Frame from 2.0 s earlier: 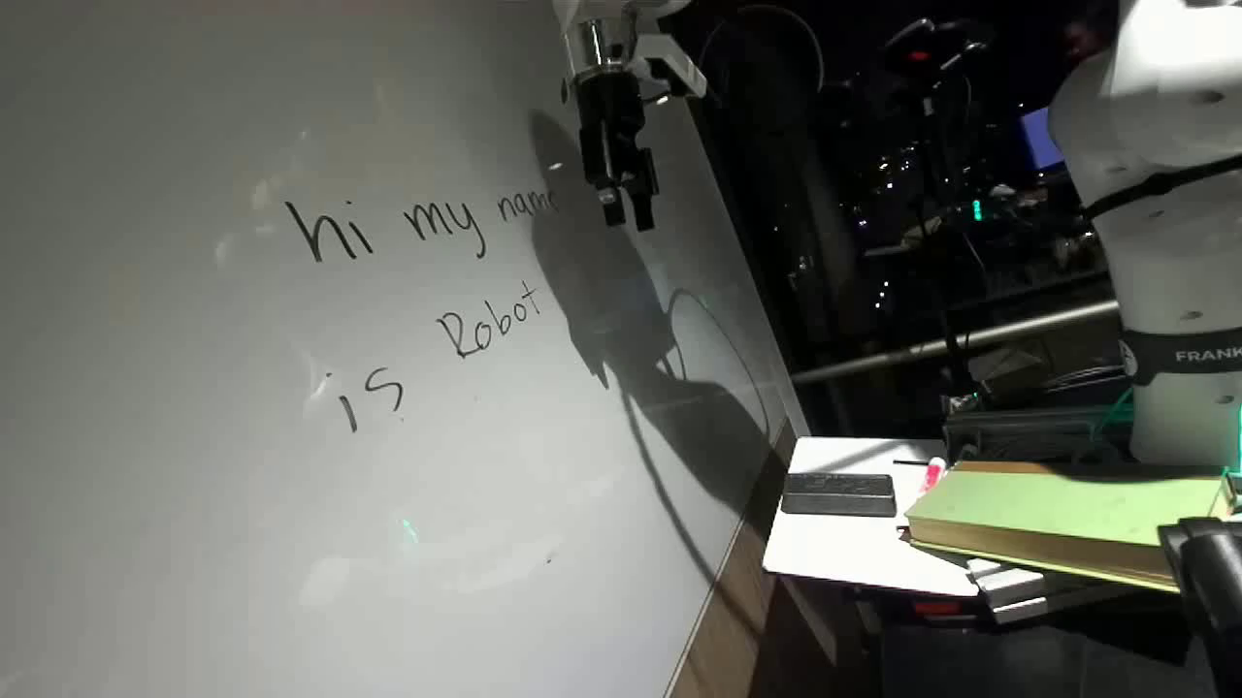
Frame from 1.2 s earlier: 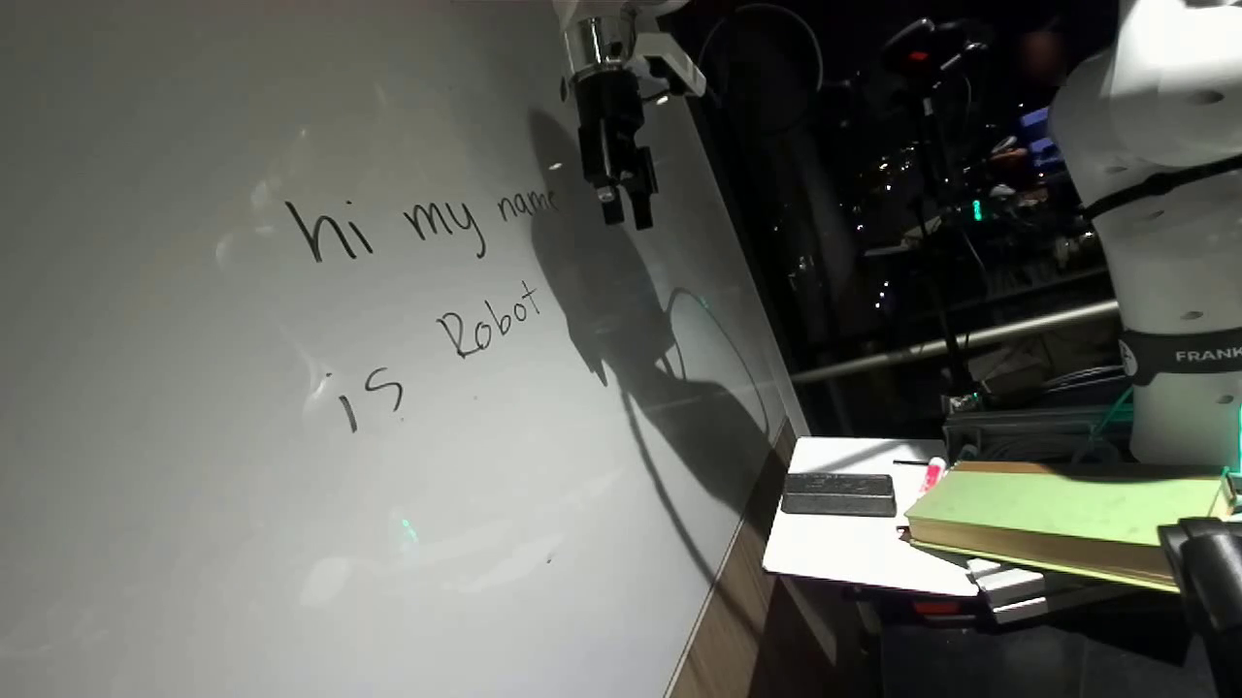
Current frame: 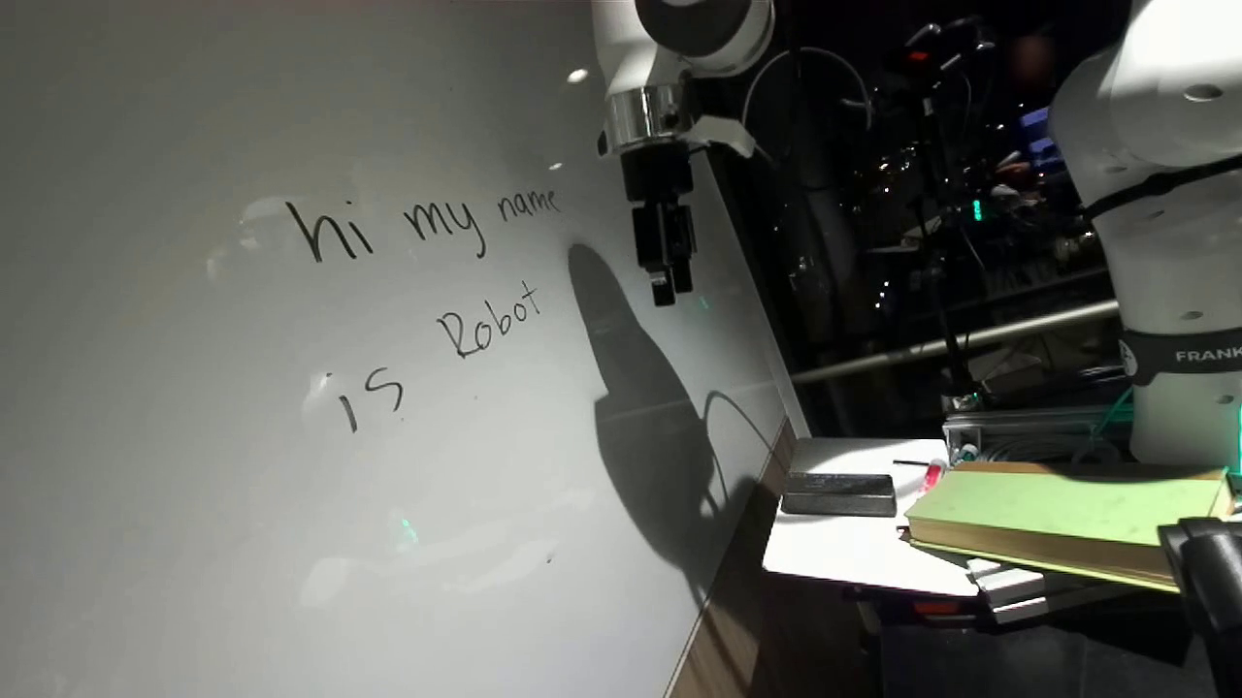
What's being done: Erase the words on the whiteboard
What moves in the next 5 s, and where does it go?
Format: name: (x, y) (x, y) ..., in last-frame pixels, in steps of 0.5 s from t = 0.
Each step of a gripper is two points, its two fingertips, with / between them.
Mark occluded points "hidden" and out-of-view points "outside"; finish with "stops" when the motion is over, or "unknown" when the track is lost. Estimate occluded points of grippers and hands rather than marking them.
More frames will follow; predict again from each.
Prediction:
black whiteboard eraser: (838, 494) (838, 494) (838, 494) (838, 494) (838, 494) (838, 494) (838, 494) (834, 492) (812, 481) (732, 407) (612, 316)
gripper: (683, 292)/(666, 305) (746, 343)/(737, 366) (756, 389)/(749, 417) (777, 421)/(773, 453) (799, 438)/(798, 472) (816, 453)/(814, 489) (819, 466)/(819, 503) (816, 473)/(818, 502) (814, 473)/(815, 495) (725, 400)/(720, 417) (592, 284)/(575, 294)

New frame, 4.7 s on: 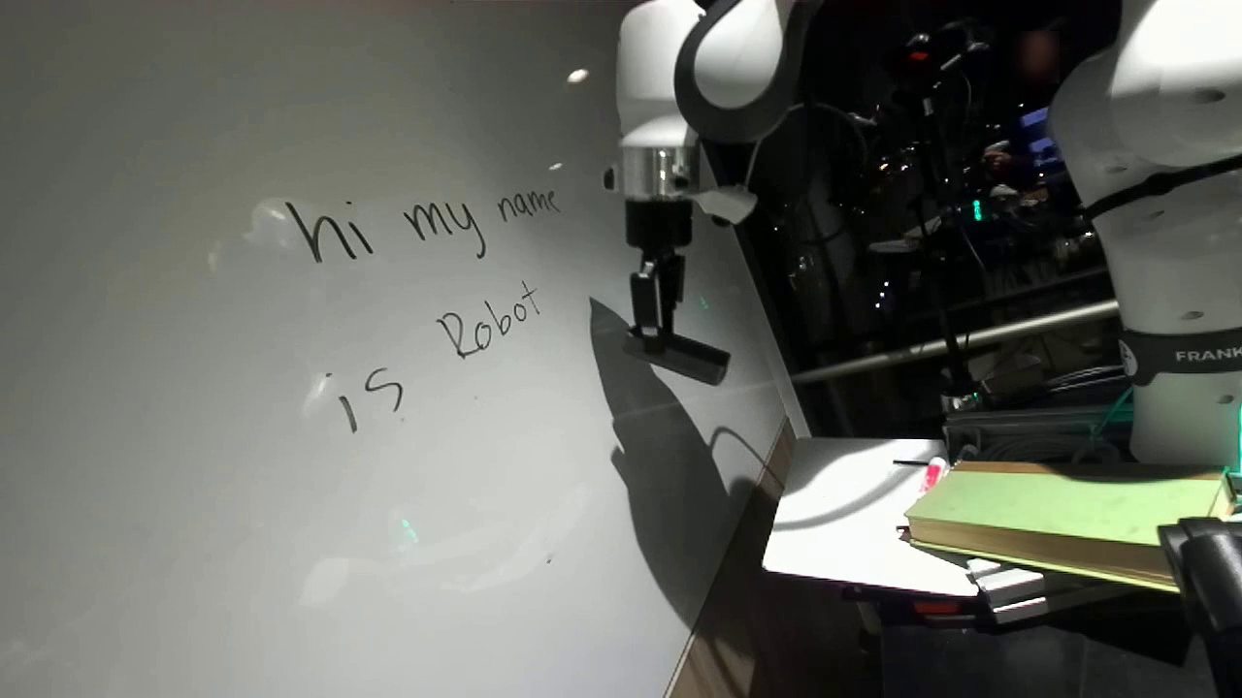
black whiteboard eraser: (677, 353) (556, 284) (515, 275) (483, 271) (479, 258) (508, 246) (552, 233) (592, 222) (595, 225) (547, 247) (459, 264)
gripper: (665, 341)/(656, 354) (550, 264)/(528, 272) (521, 266)/(495, 272) (492, 242)/(463, 248) (489, 230)/(461, 237) (513, 222)/(487, 230) (557, 211)/(536, 220) (601, 205)/(583, 216) (607, 206)/(590, 217) (560, 226)/(538, 237) (473, 239)/(440, 248)

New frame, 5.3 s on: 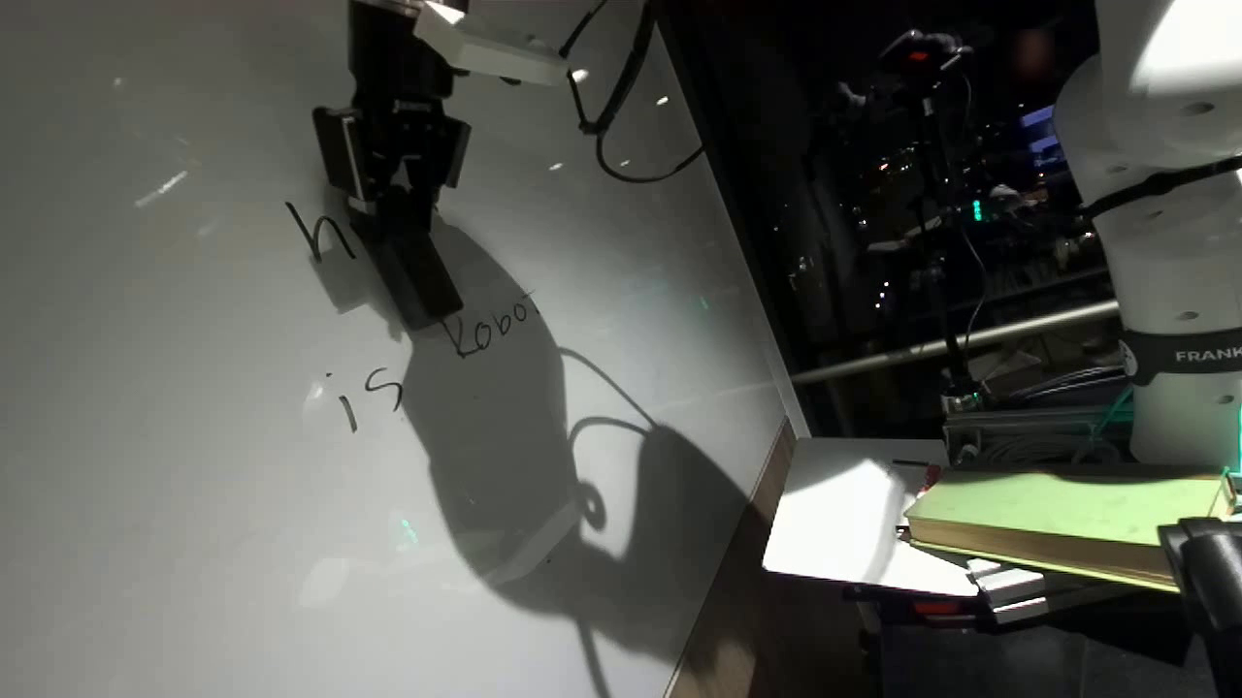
black whiteboard eraser: (406, 262) (280, 239) (254, 250) (356, 269) (473, 260) (523, 261) (530, 281) (538, 301) (537, 323) (512, 347) (487, 372)
gripper: (420, 229)/(379, 238) (293, 196)/(230, 202) (267, 205)/(202, 215) (361, 226)/(317, 243) (476, 223)/(449, 241) (523, 229)/(500, 244) (540, 252)/(518, 267) (567, 283)/(548, 298) (528, 287)/(505, 303) (458, 314)/(424, 330) (455, 332)/(422, 351)

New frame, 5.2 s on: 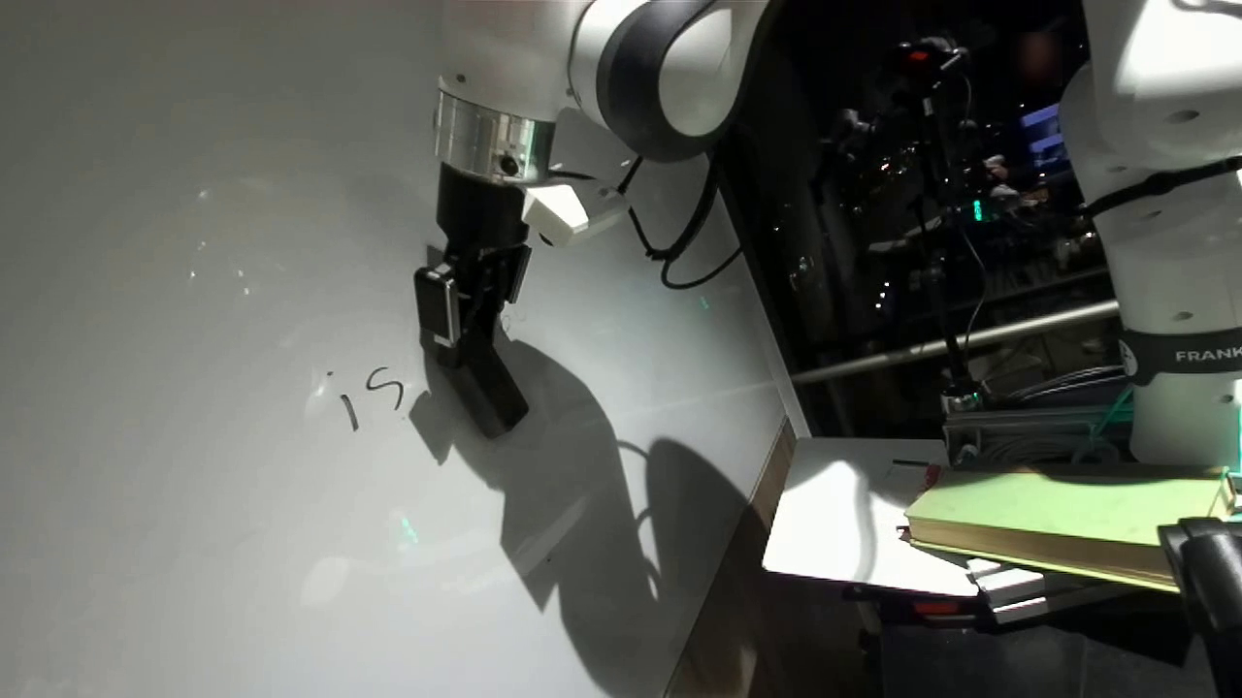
black whiteboard eraser: (477, 382) (528, 378) (578, 374) (526, 355) (473, 335) (528, 346) (566, 355) (533, 368) (443, 394) (348, 423) (335, 443)
gripper: (479, 341)/(451, 361) (554, 350)/(533, 371) (579, 345)/(560, 365) (500, 313)/(473, 331) (477, 299)/(448, 316) (527, 317)/(506, 338) (572, 325)/(557, 347) (540, 330)/(522, 352) (446, 343)/(415, 369) (353, 365)/(308, 397) (323, 391)/(277, 428)

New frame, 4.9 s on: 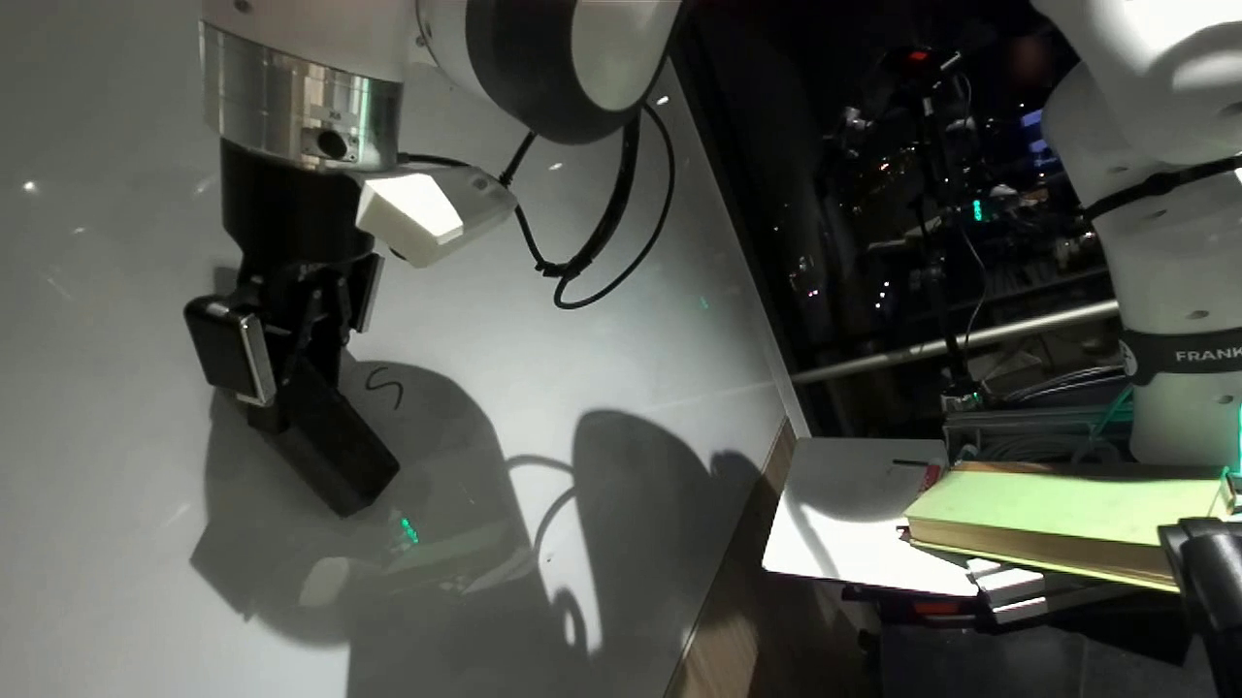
black whiteboard eraser: (324, 440) (363, 450) (436, 429) (525, 396) (631, 409) (737, 422) (783, 434) (799, 445) (815, 457) (821, 474) (823, 487)
gripper: (318, 382)/(272, 418) (343, 398)/(302, 436) (434, 382)/(407, 415) (518, 357)/(498, 385) (595, 385)/(579, 414) (727, 400)/(720, 429) (784, 413)/(779, 441) (806, 429)/(802, 458) (807, 432)/(803, 461) (801, 421)/(791, 468) (795, 427)/(785, 473)

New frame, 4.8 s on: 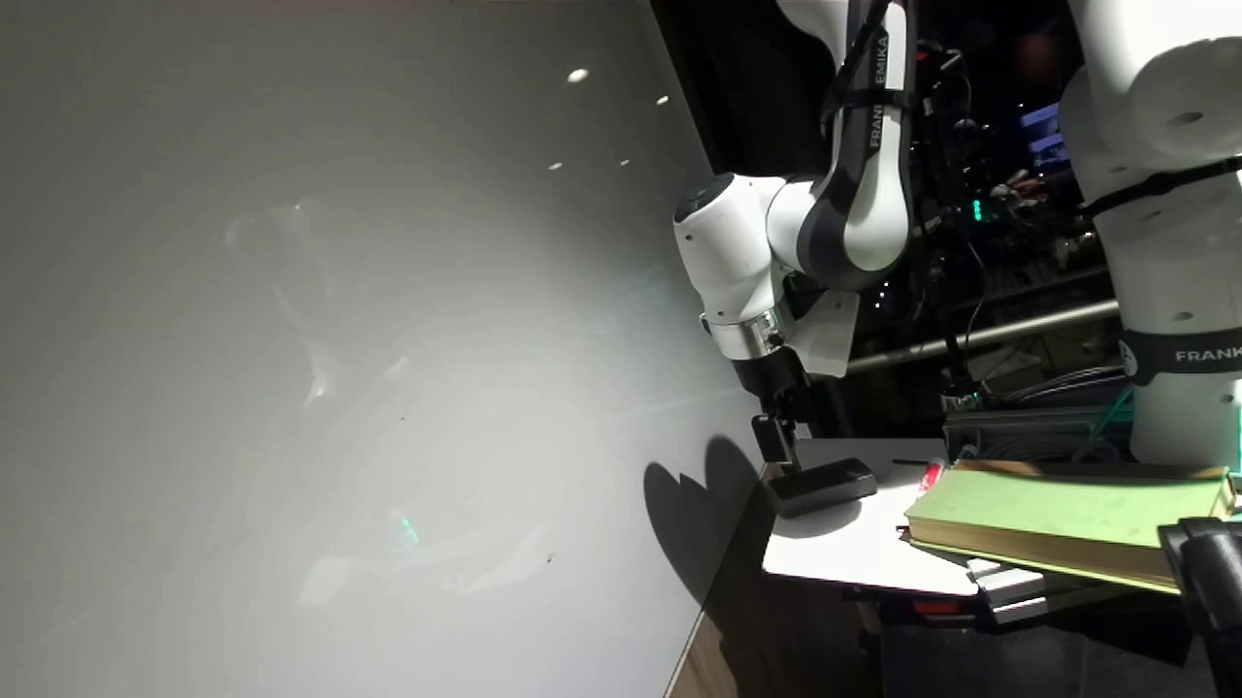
black whiteboard eraser: (823, 487) (823, 487) (823, 487) (823, 487) (824, 484) (827, 483) (823, 481) (814, 478) (809, 469) stops
gripper: (801, 422)/(791, 469) (777, 438)/(771, 483) (763, 450)/(775, 494) (778, 459)/(800, 500) (795, 475)/(811, 502) (798, 475)/(811, 500) (806, 472)/(811, 497) (804, 468)/(805, 493) (788, 456)/(788, 480) (796, 441)/(794, 464) (796, 445)/(794, 469)

